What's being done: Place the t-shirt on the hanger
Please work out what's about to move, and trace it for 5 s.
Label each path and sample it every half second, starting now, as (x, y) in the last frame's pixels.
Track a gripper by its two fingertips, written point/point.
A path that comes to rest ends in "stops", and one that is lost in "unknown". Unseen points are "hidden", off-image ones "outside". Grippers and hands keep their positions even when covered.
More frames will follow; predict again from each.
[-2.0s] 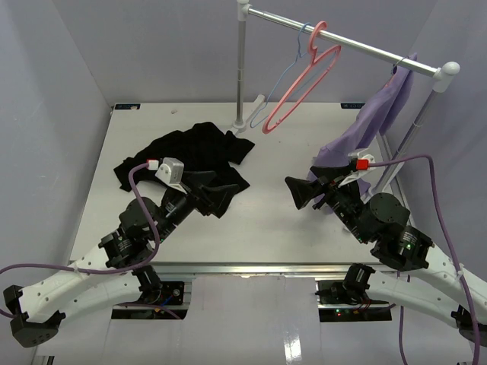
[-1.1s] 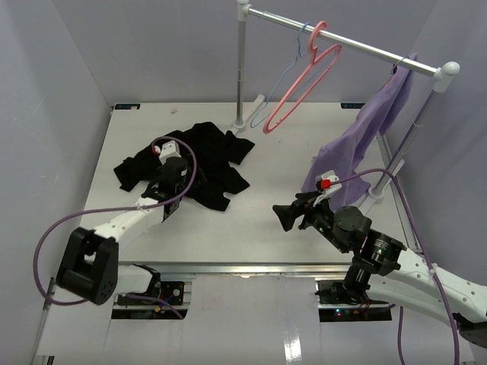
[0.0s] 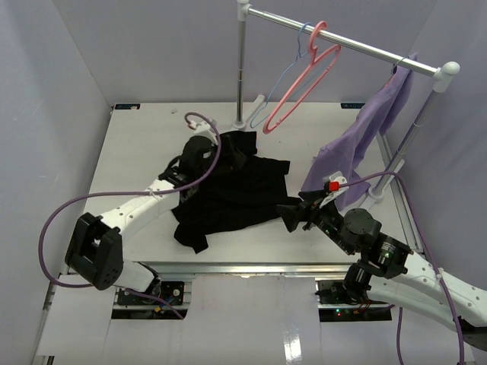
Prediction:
black t-shirt: (230, 186) (231, 189) (234, 192) (240, 191) (243, 191) (243, 191) (245, 191) (248, 192) (252, 194) stops
robot's left gripper: (225, 161)/(244, 157) (174, 193)/(189, 184) (192, 187)/(198, 184) (180, 189)/(197, 179) (181, 192)/(199, 182) (185, 179)/(200, 171) (183, 177)/(183, 177) (176, 181)/(176, 181) (179, 187)/(190, 182) (198, 195)/(210, 193) (190, 187)/(203, 185)
robot's right gripper: (276, 205)/(297, 193) (245, 214)/(264, 199) (211, 235)/(227, 221) (248, 224)/(249, 224) (275, 211)/(286, 208) (219, 210)/(232, 199) (217, 220)/(220, 216) (257, 203)/(257, 203) (273, 211)/(273, 211) (271, 207)/(271, 207) (271, 207)/(271, 207)

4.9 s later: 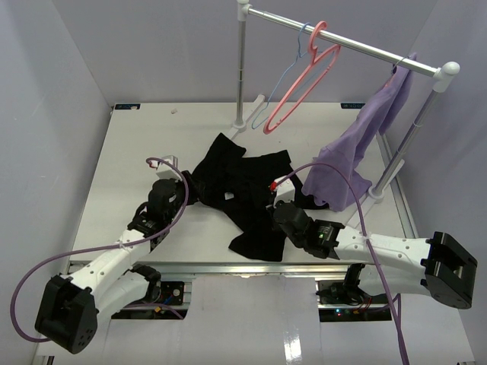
robot's left gripper: (191, 185)/(203, 183) (196, 203)/(209, 202) (198, 200)/(216, 199) (193, 205)/(207, 203) (200, 200)/(213, 198) (195, 202)/(208, 199) (188, 204)/(201, 201) (194, 205)/(208, 202) (190, 207)/(202, 204) (193, 204)/(198, 202) (201, 192)/(201, 192)

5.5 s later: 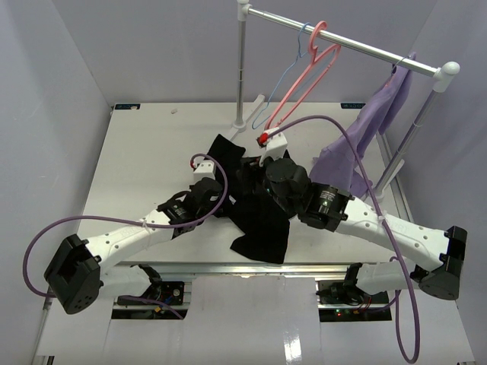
pink plastic hanger: (304, 81) (307, 81) (309, 81) (310, 81) (309, 74) (312, 71) (312, 94) (301, 129) (282, 169) (271, 185) (271, 192)
robot's left gripper: (214, 199)/(214, 199) (214, 205)/(214, 205) (216, 204)/(216, 204) (216, 204)/(216, 204) (216, 204)/(216, 204) (217, 203)/(217, 203) (217, 203)/(217, 203) (217, 203)/(217, 203) (219, 191)/(219, 191) (213, 180)/(213, 180) (209, 174)/(209, 174)
robot's right gripper: (239, 172)/(260, 165) (261, 113)/(288, 116) (281, 102)/(301, 106) (294, 108)/(301, 109) (303, 106)/(304, 106) (311, 97)/(312, 97) (315, 121)/(316, 121) (310, 155)/(311, 155) (302, 192)/(303, 192) (293, 202)/(294, 202) (302, 209)/(303, 209)

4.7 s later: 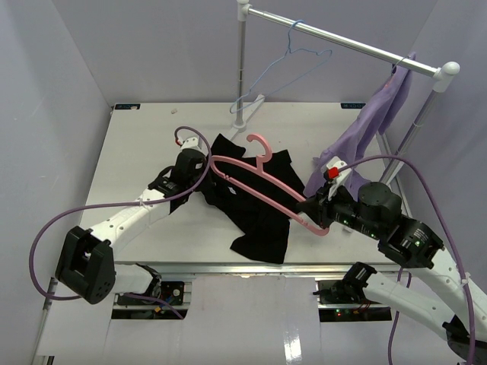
black t-shirt: (253, 195) (252, 194) (252, 194) (252, 194) (251, 194) (250, 189) (247, 187) (246, 186) (244, 179) (244, 191) (249, 200)
pink plastic hanger: (268, 187) (273, 195) (273, 197) (271, 199) (262, 199) (254, 179) (247, 172) (245, 170) (256, 178) (254, 195) (248, 205)
robot's left gripper: (210, 177)/(210, 177) (208, 174)/(208, 174) (206, 173)/(206, 173) (207, 171)/(207, 171) (210, 170)/(210, 170) (217, 157)/(217, 157) (223, 151)/(223, 151) (230, 155)/(233, 155) (210, 156)/(225, 170) (201, 130)/(212, 153) (219, 169)/(219, 194)
robot's right gripper: (297, 203)/(298, 203) (303, 212)/(304, 211) (305, 215)/(305, 214) (304, 215)/(305, 215) (292, 214)/(292, 214) (278, 193)/(279, 193) (269, 185)/(269, 185) (265, 186)/(265, 186) (276, 197)/(277, 196) (280, 213)/(280, 213) (274, 220)/(274, 219)

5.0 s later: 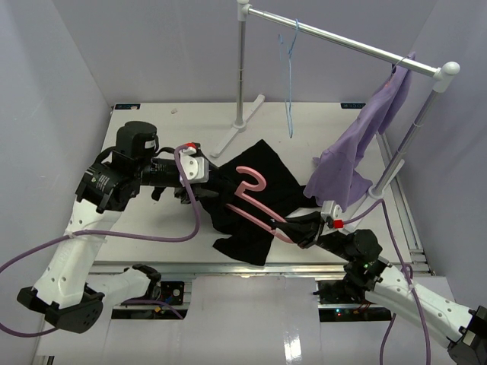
black t-shirt: (249, 200) (250, 202) (249, 204) (247, 203) (241, 208) (235, 210) (234, 212) stops
pink plastic hanger: (248, 205) (249, 211) (245, 215) (239, 217) (236, 230) (231, 250) (228, 261) (226, 267) (225, 271) stops
robot's left gripper: (219, 169)/(219, 194) (223, 182)/(222, 207) (223, 199)/(223, 213) (221, 199)/(221, 214) (215, 208)/(215, 223) (216, 221)/(215, 237) (218, 230)/(214, 246) (218, 238)/(213, 254) (216, 241)/(211, 256) stops
robot's right gripper: (274, 220)/(274, 219) (274, 224)/(274, 223) (272, 227)/(272, 226) (276, 216)/(282, 202) (291, 198)/(300, 188) (265, 205)/(274, 198) (254, 219)/(259, 212) (255, 222)/(259, 215) (246, 231)/(250, 225) (231, 233)/(235, 227) (259, 206)/(259, 206)

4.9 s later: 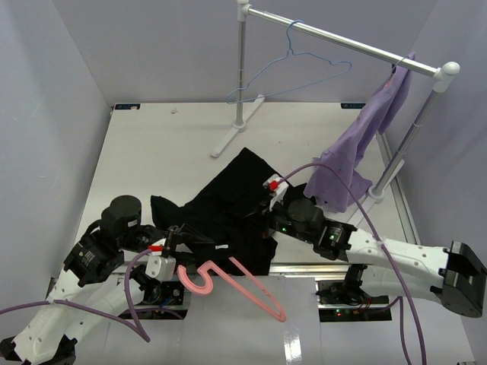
pink plastic hanger: (224, 273) (225, 267) (226, 269) (226, 269) (225, 273) (225, 273) (229, 252) (230, 223) (225, 209) (225, 205) (224, 194)
robot's left gripper: (214, 242)/(210, 258) (215, 238)/(211, 254) (216, 238)/(212, 254) (217, 238)/(213, 254) (217, 241)/(213, 256) (217, 241)/(213, 257) (215, 227)/(213, 244) (208, 201)/(212, 217) (201, 192)/(207, 207) (195, 186)/(203, 200) (195, 180)/(203, 194)
robot's right gripper: (243, 218)/(243, 218) (272, 205)/(272, 205) (262, 210)/(271, 204) (247, 224)/(254, 214) (226, 235)/(231, 224) (227, 225)/(230, 221) (266, 206)/(266, 206) (280, 207)/(280, 207) (287, 207)/(287, 207) (289, 207)/(289, 207) (283, 195)/(283, 195)

